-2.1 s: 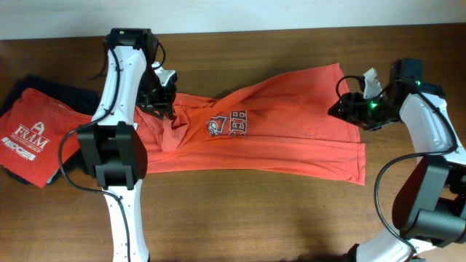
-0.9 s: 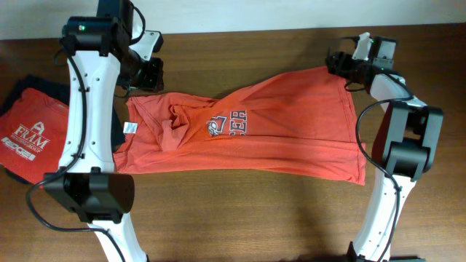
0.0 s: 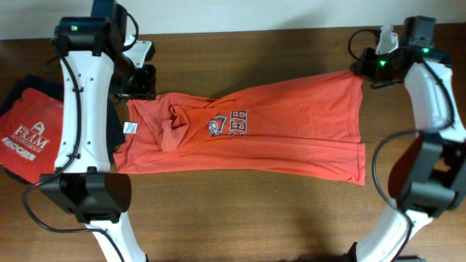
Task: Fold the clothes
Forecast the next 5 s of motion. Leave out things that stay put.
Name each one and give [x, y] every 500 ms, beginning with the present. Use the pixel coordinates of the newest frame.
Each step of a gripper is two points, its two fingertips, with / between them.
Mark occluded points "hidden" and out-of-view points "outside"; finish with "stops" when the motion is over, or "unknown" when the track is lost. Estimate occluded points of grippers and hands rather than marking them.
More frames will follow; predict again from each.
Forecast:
orange-red T-shirt: [256, 130] [244, 137] stops
robot's left gripper: [146, 97]/[159, 97] [152, 120]/[164, 120] [163, 124]/[177, 127] [149, 145]/[149, 145] [147, 158]/[148, 158] [164, 116]/[167, 116] [169, 119]/[178, 119] [179, 125]/[179, 125] [201, 140]/[206, 141] [191, 141]/[200, 144] [190, 135]/[199, 138]
robot's right gripper: [352, 69]/[352, 69] [353, 96]/[353, 96] stops

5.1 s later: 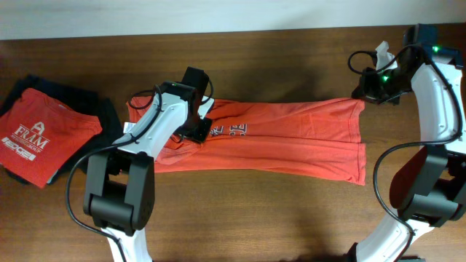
robot's left gripper: [190, 135]/[200, 139] [198, 147]/[198, 147] [215, 157]/[219, 159] [168, 133]/[172, 133] [182, 177]/[182, 177] [163, 159]/[177, 159] [139, 122]/[150, 118] [146, 127]/[152, 126] [140, 111]/[140, 111] [137, 100]/[137, 100] [135, 95]/[135, 95]

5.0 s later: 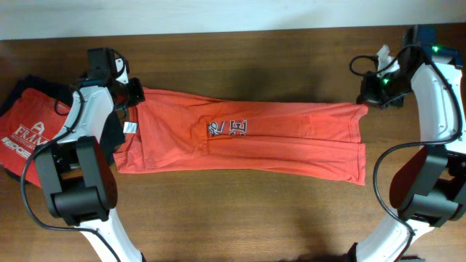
orange-red T-shirt: [241, 137] [236, 139] [236, 139] [236, 139] [236, 139] [236, 139] [236, 139] [239, 134] [242, 128] stops
robot's left gripper: [135, 95]/[135, 95] [135, 95]/[135, 95] [135, 96]/[135, 96] [135, 98]/[136, 98] [137, 98]/[138, 97] [137, 98]/[138, 97] [137, 98]/[138, 97] [138, 97]/[139, 97] [132, 99]/[144, 95] [140, 104]/[152, 102] [191, 118]/[206, 122]
robot's right gripper: [359, 102]/[359, 103] [364, 125]/[372, 127] [359, 114]/[372, 117] [345, 127]/[353, 130] [347, 111]/[349, 111] [348, 121]/[360, 126] [348, 124]/[352, 126] [360, 95]/[372, 101] [354, 116]/[362, 121] [348, 136]/[351, 138] [348, 127]/[357, 133]

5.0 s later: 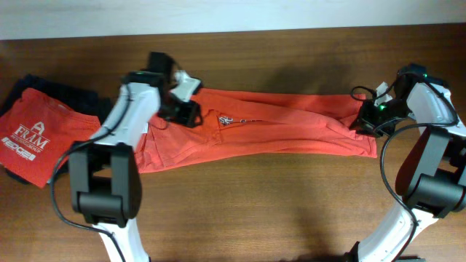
robot's left gripper: [188, 117]/[202, 122] [208, 131]/[219, 138] [207, 128]/[207, 128] [194, 126]/[208, 135] [209, 128]/[211, 130] [204, 124]/[204, 124] [190, 141]/[190, 141] [183, 141]/[183, 141] [183, 140]/[183, 140] [183, 142]/[183, 142] [172, 139]/[184, 144]
robot's right gripper: [349, 128]/[356, 132] [346, 127]/[357, 134] [346, 126]/[357, 133] [345, 125]/[358, 133] [345, 125]/[358, 134] [345, 125]/[358, 134] [342, 123]/[357, 131] [351, 99]/[363, 105] [350, 107]/[353, 108] [363, 93]/[363, 93] [363, 91]/[367, 93]

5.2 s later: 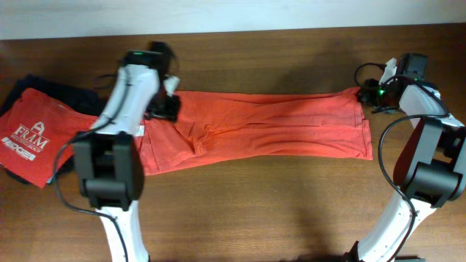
orange-red T-shirt: [242, 127] [242, 128] [242, 128] [242, 129] [242, 129] [242, 129] [244, 129] [256, 131] [256, 131] [263, 131] [293, 129]
robot's left gripper: [152, 118]/[174, 121] [147, 126]/[159, 124] [151, 128]/[154, 128] [149, 129]/[152, 129] [146, 129]/[152, 128] [142, 123]/[158, 121] [133, 81]/[153, 79] [128, 70]/[149, 68] [128, 70]/[149, 68] [124, 69]/[145, 67] [92, 51]/[137, 50]
robot's right gripper: [356, 94]/[371, 101] [355, 98]/[371, 105] [360, 100]/[365, 103] [353, 104]/[355, 105] [359, 104]/[373, 114] [350, 122]/[369, 132] [340, 130]/[344, 131] [360, 129]/[369, 135] [357, 127]/[370, 136] [370, 132]/[371, 133] [415, 101]/[416, 102]

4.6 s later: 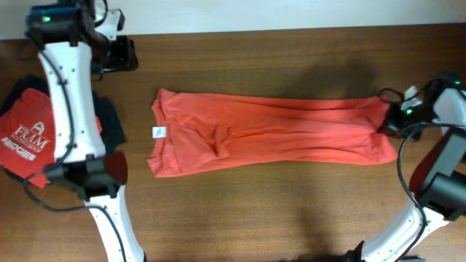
orange-red T-shirt: [264, 131] [300, 128] [274, 131] [272, 132] [272, 132] [267, 130] [263, 129] stops
robot's left gripper: [120, 65]/[141, 63] [92, 51]/[137, 50] stops
robot's right gripper: [381, 131]/[381, 131] [398, 98]/[399, 98] [312, 102]/[313, 102] [296, 115]/[311, 116] [323, 127]/[323, 127] [289, 102]/[289, 103] [275, 88]/[277, 89] [272, 135]/[283, 137] [276, 152]/[277, 152] [271, 114]/[275, 114] [257, 117]/[258, 117]

